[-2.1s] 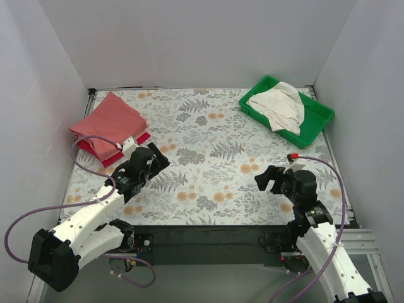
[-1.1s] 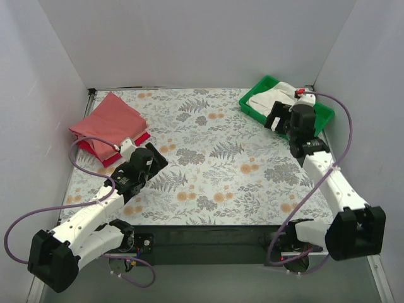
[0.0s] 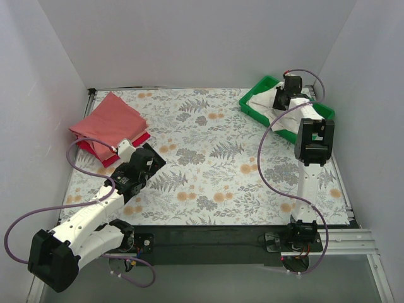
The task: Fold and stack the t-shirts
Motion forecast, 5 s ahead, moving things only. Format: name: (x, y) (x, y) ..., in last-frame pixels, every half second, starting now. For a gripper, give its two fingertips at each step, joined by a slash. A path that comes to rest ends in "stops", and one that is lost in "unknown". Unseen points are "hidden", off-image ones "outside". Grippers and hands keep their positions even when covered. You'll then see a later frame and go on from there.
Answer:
white t-shirt with red logo: (280, 108) (278, 105) (273, 94) (229, 117) (209, 171) (213, 173) (215, 172) (216, 172) (217, 171) (225, 160) (223, 158)
robot's left gripper: (143, 171)/(160, 157) (143, 171)/(160, 157) (145, 171)/(162, 157) (148, 168)/(163, 153) (150, 173)/(164, 158) (163, 200)/(180, 188) (174, 219)/(192, 211) (179, 229)/(195, 225) (193, 228)/(194, 228) (186, 175)/(187, 175) (175, 163)/(176, 162)
robot's right gripper: (275, 107)/(276, 107) (283, 80)/(283, 80) (270, 51)/(270, 51) (247, 46)/(247, 46) (255, 106)/(255, 106) (259, 149)/(280, 150) (267, 165)/(288, 170) (267, 166)/(289, 172) (267, 168)/(289, 173) (263, 170)/(284, 174) (259, 177)/(275, 180)

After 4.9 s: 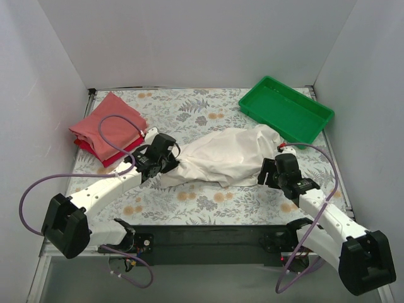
white t-shirt with red logo: (224, 158) (219, 156) (222, 143) (228, 130) (208, 135) (206, 137) (208, 148) (209, 155) stops
robot's left gripper: (175, 163)/(176, 162) (170, 158)/(172, 157) (161, 133)/(162, 132) (129, 94)/(129, 93) (135, 64)/(136, 63) (139, 47)/(140, 46) (127, 139)/(138, 127) (133, 171)/(146, 154) (145, 188)/(156, 174) (153, 185)/(154, 184) (158, 191)/(158, 190)
robot's right gripper: (258, 177)/(274, 180) (251, 174)/(251, 174) (274, 146)/(274, 146) (322, 105)/(322, 105) (306, 91)/(306, 91) (285, 73)/(285, 73) (274, 136)/(274, 136) (265, 157)/(286, 158) (258, 168)/(276, 170) (256, 169)/(274, 171) (256, 172)/(274, 174)

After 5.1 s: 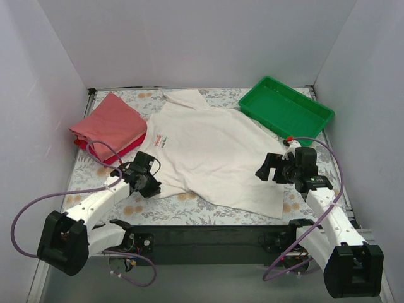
robot's left gripper: (159, 192)/(159, 191) (148, 207)/(161, 193) (152, 195)/(152, 194) (152, 185)/(153, 184) (168, 168)/(169, 167) (166, 164)/(177, 158) (145, 189)/(162, 174) (149, 196)/(162, 186) (147, 184)/(160, 173) (150, 169)/(163, 158) (141, 169)/(156, 152)

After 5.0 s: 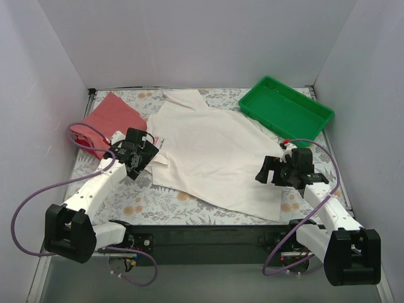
white t-shirt with red logo: (209, 157) (209, 157) (209, 157) (208, 157) (207, 158) (205, 159) (204, 160) (203, 162) (202, 162) (203, 163) (204, 165)
robot's left gripper: (139, 171)/(154, 153) (149, 190)/(160, 179) (158, 183)/(159, 182) (156, 188)/(156, 187) (160, 199)/(161, 198) (162, 210)/(163, 209) (160, 218)/(166, 213) (161, 204)/(178, 192) (160, 167)/(177, 153) (155, 173)/(170, 159) (154, 194)/(168, 180)
robot's right gripper: (256, 177)/(274, 179) (258, 177)/(276, 180) (260, 179)/(277, 184) (250, 195)/(268, 200) (247, 192)/(267, 196) (245, 194)/(265, 198) (249, 200)/(270, 204) (250, 179)/(271, 181) (256, 154)/(276, 157) (257, 145)/(277, 145) (258, 140)/(278, 140)

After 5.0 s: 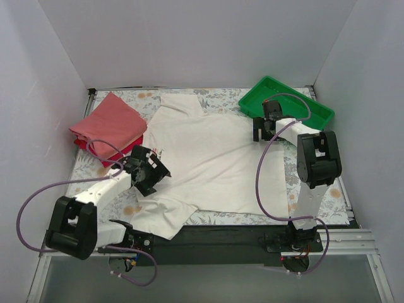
white t-shirt with red logo: (204, 165) (204, 165) (204, 165) (201, 167) (199, 168) (198, 169) (197, 169) (196, 169) (197, 159) stops
robot's left gripper: (155, 190)/(170, 176) (153, 183)/(168, 168) (160, 178)/(175, 165) (153, 183)/(167, 166) (148, 193)/(161, 176) (144, 193)/(159, 176) (148, 171)/(163, 156) (154, 161)/(170, 149) (159, 145)/(175, 133) (161, 143)/(177, 131) (158, 161)/(175, 149)
robot's right gripper: (259, 140)/(278, 140) (248, 134)/(265, 133) (238, 129)/(255, 128) (236, 126)/(252, 124) (233, 123)/(249, 120) (233, 117)/(250, 114) (242, 120)/(261, 118) (244, 146)/(263, 144) (254, 134)/(273, 134) (251, 132)/(270, 128) (239, 164)/(258, 161)

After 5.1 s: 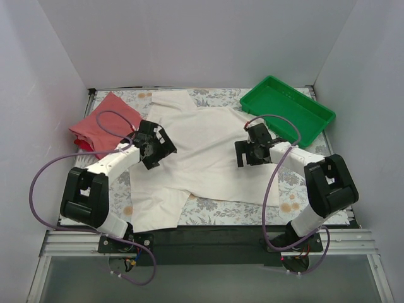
white t-shirt with red logo: (198, 157) (203, 153) stops
robot's left gripper: (158, 163)/(175, 151) (164, 166)/(181, 154) (168, 161)/(184, 149) (164, 213)/(184, 201) (156, 224)/(173, 215) (156, 224)/(163, 221) (157, 223)/(162, 221) (156, 216)/(164, 212) (162, 215)/(163, 214) (162, 213)/(163, 212) (163, 210)/(165, 209)
robot's right gripper: (239, 164)/(258, 162) (248, 154)/(268, 154) (250, 146)/(269, 145) (261, 166)/(281, 170) (262, 169)/(281, 174) (263, 172)/(282, 178) (264, 177)/(283, 183) (264, 180)/(283, 185) (262, 185)/(281, 192) (270, 184)/(286, 193) (280, 185)/(280, 185)

